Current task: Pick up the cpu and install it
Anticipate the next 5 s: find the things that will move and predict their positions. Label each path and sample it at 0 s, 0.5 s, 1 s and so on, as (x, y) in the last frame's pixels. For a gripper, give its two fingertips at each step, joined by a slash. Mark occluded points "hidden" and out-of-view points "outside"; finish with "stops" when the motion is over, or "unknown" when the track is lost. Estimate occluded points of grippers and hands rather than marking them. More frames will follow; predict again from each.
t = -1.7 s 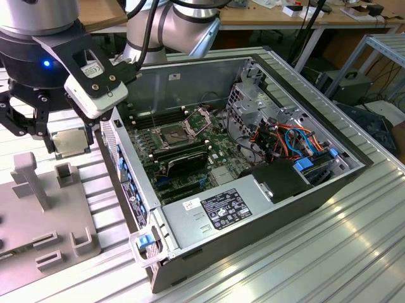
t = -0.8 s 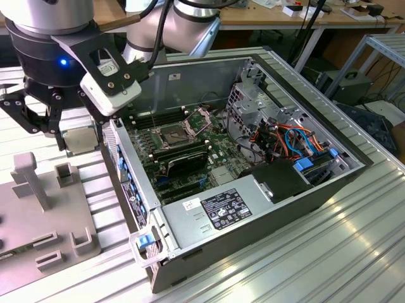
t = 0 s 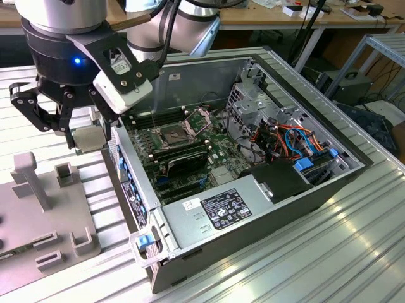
square silver CPU: (89, 139) (94, 138) (99, 137) (104, 136) (110, 135) (117, 133) (124, 131) (131, 129) (136, 128) (140, 128) (144, 127)
gripper: (107, 137)/(76, 144) (111, 136)/(80, 143) (116, 135)/(86, 142) (121, 134)/(91, 141) (126, 133)/(97, 139) (135, 131)/(106, 137) (142, 129)/(115, 135) (147, 128)/(120, 134) (151, 128)/(124, 133) (154, 127)/(128, 132) (159, 126)/(132, 131)

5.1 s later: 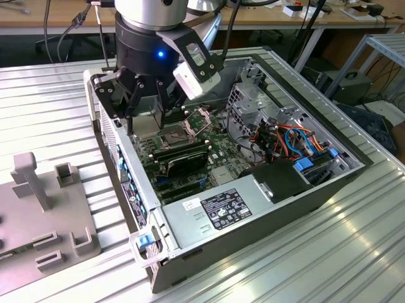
square silver CPU: (145, 127) (151, 126) (156, 124) (160, 124) (164, 123) (167, 122) (171, 121) (176, 121) (182, 119) (187, 118) (192, 117)
gripper: (159, 126)/(133, 131) (164, 125)/(138, 130) (168, 124)/(143, 129) (171, 123)/(146, 128) (175, 122)/(151, 127) (178, 121)/(154, 127) (183, 120)/(159, 126) (187, 120)/(163, 125) (191, 119)/(168, 124) (197, 117)/(175, 122) (202, 116)/(180, 121)

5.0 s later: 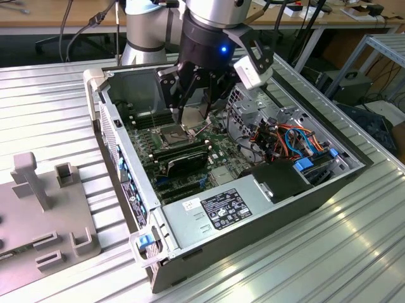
square silver CPU: (192, 117) (199, 116) (204, 115) (206, 114) (208, 114) (208, 114) (208, 113) (204, 109) (197, 101) stops
gripper: (202, 116)/(180, 121) (207, 115)/(186, 119) (212, 114)/(191, 118) (215, 113)/(194, 118) (216, 113)/(195, 117) (216, 113)/(195, 117) (215, 112)/(194, 117) (213, 110)/(192, 114) (206, 101)/(186, 105) (204, 98)/(183, 102) (204, 98)/(183, 102)

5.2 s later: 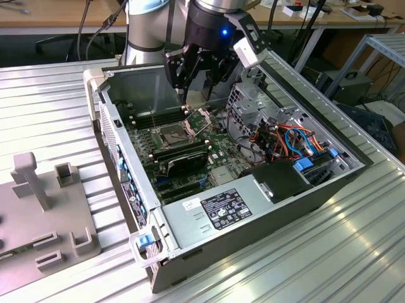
square silver CPU: (196, 99) (196, 101) (195, 104) (194, 108) (193, 109) stops
gripper: (204, 98)/(183, 102) (203, 100)/(183, 104) (202, 104)/(182, 108) (201, 107)/(182, 111) stops

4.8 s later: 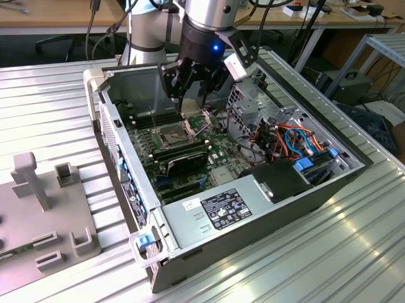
square silver CPU: (191, 107) (191, 108) (190, 108) (190, 108) (190, 109) (189, 113) (188, 115) stops
gripper: (198, 106)/(179, 110) (198, 107)/(179, 111) (198, 107)/(179, 111) (198, 107)/(179, 111) (198, 109)/(178, 113) (197, 113)/(178, 116) (196, 116)/(177, 120) stops

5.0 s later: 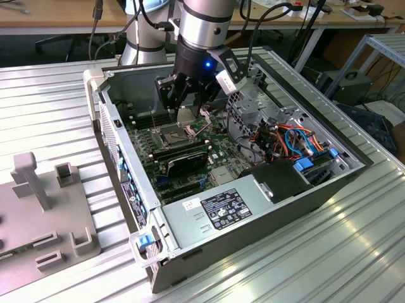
square silver CPU: (185, 116) (185, 116) (185, 116) (184, 118) (184, 119) (184, 120) (184, 121) (184, 122) stops
gripper: (194, 115)/(175, 119) (194, 115)/(175, 119) (193, 117)/(175, 121) (192, 117)/(174, 121) (191, 118)/(174, 122) (192, 119)/(174, 123) (192, 120)/(175, 123) (191, 120)/(174, 124) (190, 122)/(174, 126) stops

